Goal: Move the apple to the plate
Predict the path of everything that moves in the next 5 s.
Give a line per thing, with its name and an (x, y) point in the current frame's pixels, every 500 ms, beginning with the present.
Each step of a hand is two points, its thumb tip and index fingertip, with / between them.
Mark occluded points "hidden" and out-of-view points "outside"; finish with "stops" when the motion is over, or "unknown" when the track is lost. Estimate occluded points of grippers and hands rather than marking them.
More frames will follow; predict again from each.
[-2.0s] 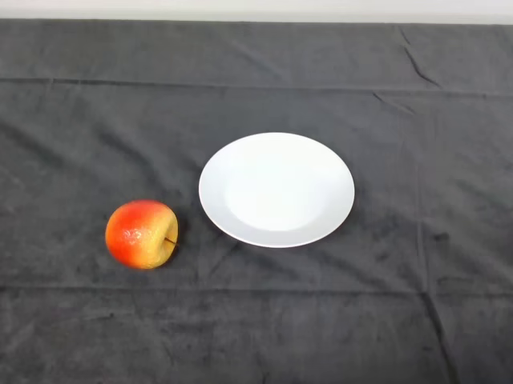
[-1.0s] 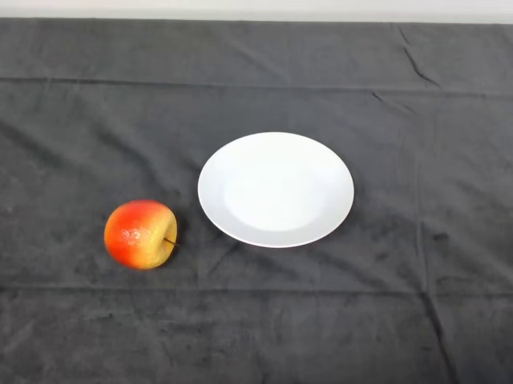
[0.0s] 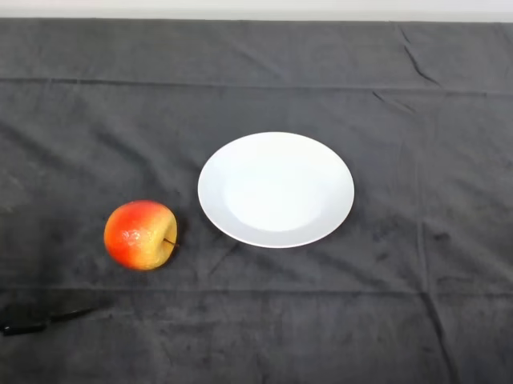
red and yellow apple: (141, 234) (141, 234) (143, 230) (169, 221) (168, 207) (174, 182) (231, 163) (265, 172) (296, 184) (291, 170) (275, 186)
black robot hand: (110, 303)/(0, 174) (161, 314)/(56, 170) (197, 281)/(112, 142) (209, 255)/(185, 175) (208, 243)/(186, 167) (214, 218)/(196, 139) (269, 200)/(254, 122) (301, 210)/(289, 133) (327, 226)/(323, 147) (329, 230)/(290, 94) (294, 222)/(256, 73)

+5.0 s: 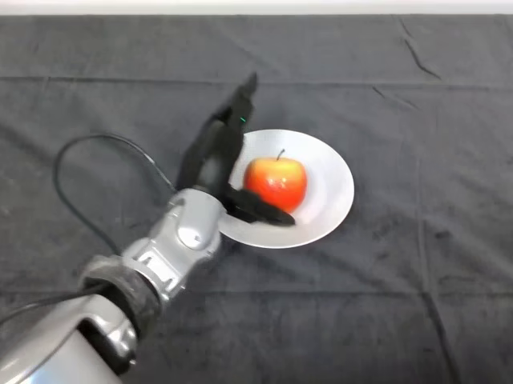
red and yellow apple: (275, 186) (253, 167) (229, 180) stops
black robot hand: (294, 222)/(256, 73) (231, 171)/(130, 0) (104, 184)/(0, 32) outside outside outside outside outside outside outside outside

